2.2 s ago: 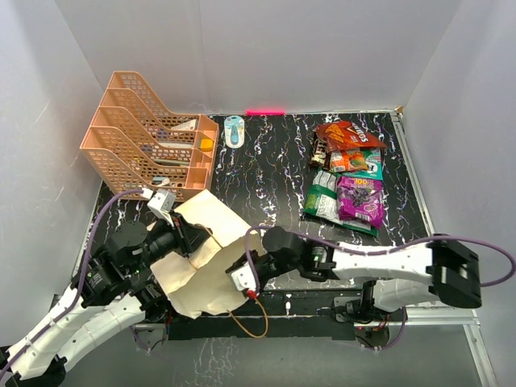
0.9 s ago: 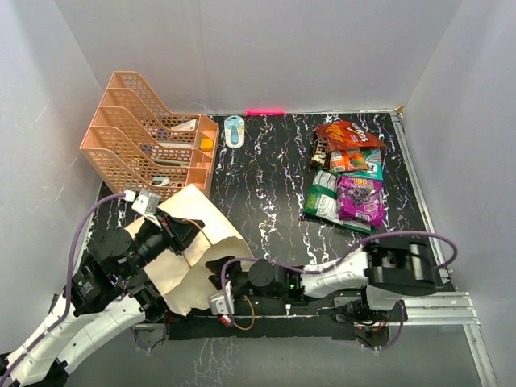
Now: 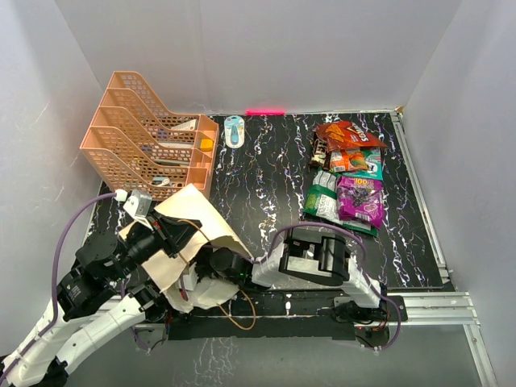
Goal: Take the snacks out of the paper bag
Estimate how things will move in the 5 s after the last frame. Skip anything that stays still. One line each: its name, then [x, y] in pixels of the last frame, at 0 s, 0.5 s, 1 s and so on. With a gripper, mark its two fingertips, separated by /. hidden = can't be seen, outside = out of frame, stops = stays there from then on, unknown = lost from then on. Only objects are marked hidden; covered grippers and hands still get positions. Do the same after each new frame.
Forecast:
paper bag: [185, 247] [182, 244] [185, 245] [189, 247] [190, 248] [192, 249] stops
small light green snack packet: hidden hidden hidden hidden hidden [254, 245] hidden [324, 183] stops
robot's left gripper: [200, 222]/[201, 222] [199, 223]/[200, 224] [191, 226]/[191, 227] [181, 225]/[182, 225] [186, 223]/[187, 223] [191, 221]/[192, 221] [192, 220]/[193, 220] [195, 220]/[196, 220] [199, 222]/[200, 222] [198, 224]/[199, 224] [196, 229]/[197, 229]
robot's right gripper: [186, 251]/[184, 238] [174, 230]/[175, 215] [178, 220]/[178, 218] [185, 234]/[185, 232] [206, 260]/[205, 258] [241, 243]/[241, 240] [308, 167]/[311, 166] [304, 171]/[305, 170] [312, 169]/[314, 169] [300, 174]/[316, 168] [251, 264]/[251, 243]

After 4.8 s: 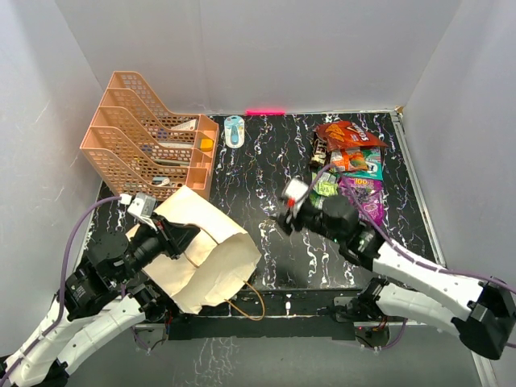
paper bag: [195, 250] [193, 250] [193, 250] [204, 249] [219, 249] [210, 255] [205, 254] [200, 252] [197, 252] [191, 249] [189, 247]
robot's left gripper: [198, 226]/[199, 227] [193, 232]/[194, 232] [191, 233]/[193, 234] [246, 215]/[247, 216] [283, 213]/[283, 213] [215, 234]/[216, 235] [217, 236]/[218, 237] [207, 232]/[207, 233] [216, 233]/[217, 234] [219, 234]/[220, 235] [205, 239]/[206, 239]
robot's right gripper: [268, 214]/[278, 198] [220, 293]/[216, 280] [189, 265]/[187, 255] [224, 257]/[223, 248] [222, 279]/[221, 270] [206, 279]/[204, 267] [196, 274]/[193, 259] [201, 270]/[196, 255] [178, 259]/[172, 243] [164, 242]/[161, 230] [171, 225]/[170, 223]

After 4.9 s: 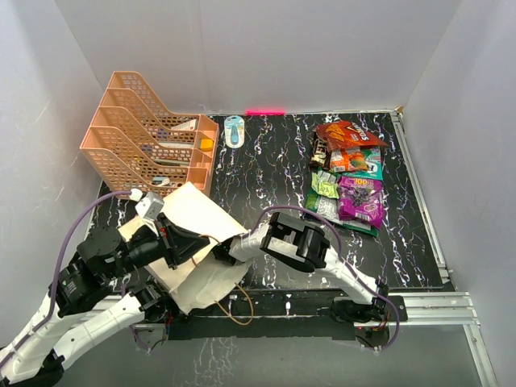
paper bag: [188, 247] [198, 248] [201, 257] [200, 243] [206, 243] [206, 243] [206, 243] [222, 240] [275, 227] [260, 216] [253, 214]
yellow candy packet: hidden hidden hidden [276, 227] [295, 185] [307, 168] [331, 160] [339, 169] [345, 176] [347, 175] [351, 183]
robot's left gripper: [209, 239]/[210, 239] [193, 235]/[194, 235] [199, 228]/[200, 229] [216, 203]/[218, 204] [261, 178]/[262, 178] [247, 193]/[259, 198] [260, 220]/[279, 228] [287, 213]/[287, 213] [285, 184]/[285, 184] [223, 192]/[224, 192] [194, 194]/[202, 194]
robot's right gripper: [169, 224]/[169, 222] [188, 233]/[188, 231] [216, 251]/[215, 249] [271, 233]/[272, 231] [293, 190]/[295, 188] [302, 181]/[304, 180] [335, 164]/[337, 163] [334, 167]/[336, 167] [342, 167]/[345, 167] [345, 164]/[347, 164] [352, 180]/[354, 181]

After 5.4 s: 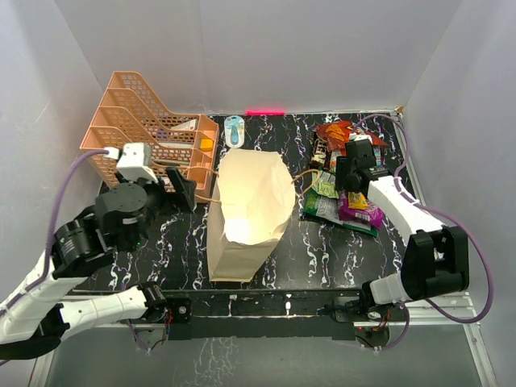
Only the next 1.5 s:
paper bag: [248, 213] [212, 215] [216, 215] [222, 214]
robot's left gripper: [164, 182]/[193, 181] [145, 176]/[181, 173] [135, 120]/[175, 125] [120, 111]/[159, 117]
robot's right gripper: [342, 185]/[361, 186] [317, 173]/[345, 173] [357, 108]/[396, 102] [381, 104]/[424, 98]

